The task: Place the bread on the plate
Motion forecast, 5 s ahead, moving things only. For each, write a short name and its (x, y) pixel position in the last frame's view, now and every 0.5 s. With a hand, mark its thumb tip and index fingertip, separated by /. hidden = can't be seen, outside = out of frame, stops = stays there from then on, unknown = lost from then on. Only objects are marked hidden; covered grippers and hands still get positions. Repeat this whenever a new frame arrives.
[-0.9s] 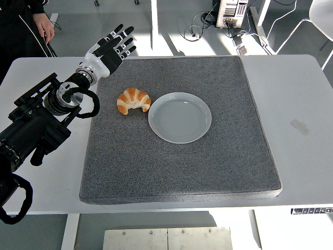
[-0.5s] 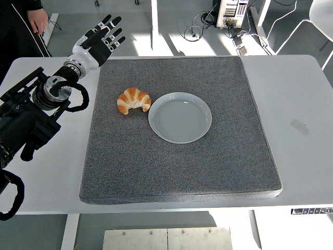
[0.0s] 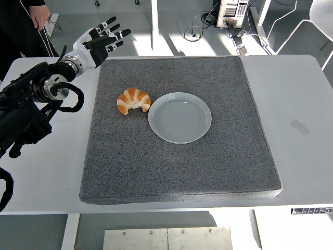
croissant: (134, 101) (134, 101) (134, 101) (134, 101) (134, 101) (134, 101) (136, 78) (155, 56) (182, 61) (180, 92) (172, 109)
right hand (black and white robot hand): (130, 31)/(115, 18) (134, 76)/(129, 42) (125, 89)/(137, 52) (131, 106)/(144, 72) (135, 113)/(149, 82) (132, 115)/(146, 91) (134, 88)/(147, 68) (153, 65)/(168, 46) (179, 70)/(196, 51) (177, 100)/(193, 83) (170, 117)/(186, 101)

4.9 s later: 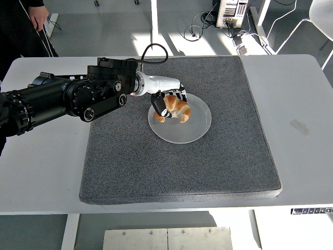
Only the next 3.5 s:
croissant: (172, 108) (171, 109) (171, 111) (171, 116) stops
right hand (black and white robot hand): (170, 116)/(186, 101) (169, 118)/(186, 102) (171, 115)/(190, 95) (188, 91)/(209, 53) (196, 34)/(202, 6) (166, 4)/(152, 0) (138, 22)/(124, 16) (129, 46)/(120, 41)
hand (human hand) on the left: (35, 28)/(39, 30) (35, 28)/(39, 30) (34, 28)/(38, 31) (34, 28)/(38, 30) (34, 27)/(38, 30) (34, 27)/(38, 30) (35, 28)/(39, 31) (57, 35)/(59, 38)

